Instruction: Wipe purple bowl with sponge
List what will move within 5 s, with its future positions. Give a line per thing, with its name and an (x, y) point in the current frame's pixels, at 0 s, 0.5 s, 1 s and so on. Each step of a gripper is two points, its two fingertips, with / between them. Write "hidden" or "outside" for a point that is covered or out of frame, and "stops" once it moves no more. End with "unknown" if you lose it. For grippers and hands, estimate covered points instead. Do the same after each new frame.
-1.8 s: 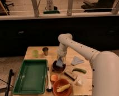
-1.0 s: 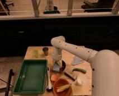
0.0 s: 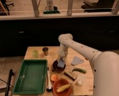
blue-grey sponge: (61, 64) (57, 64) (60, 67) (59, 65) (58, 63) (56, 66) (59, 67) (61, 65) (58, 62) (56, 62) (56, 62)
robot's right gripper: (61, 64)/(60, 64) (56, 65)/(56, 65) (60, 68)/(59, 68) (62, 65)/(61, 65) (57, 63)/(57, 63) (55, 67)/(54, 67) (58, 69)/(58, 69) (62, 65)/(61, 65) (57, 63)/(56, 63) (56, 63)/(55, 63) (56, 63)/(55, 63)

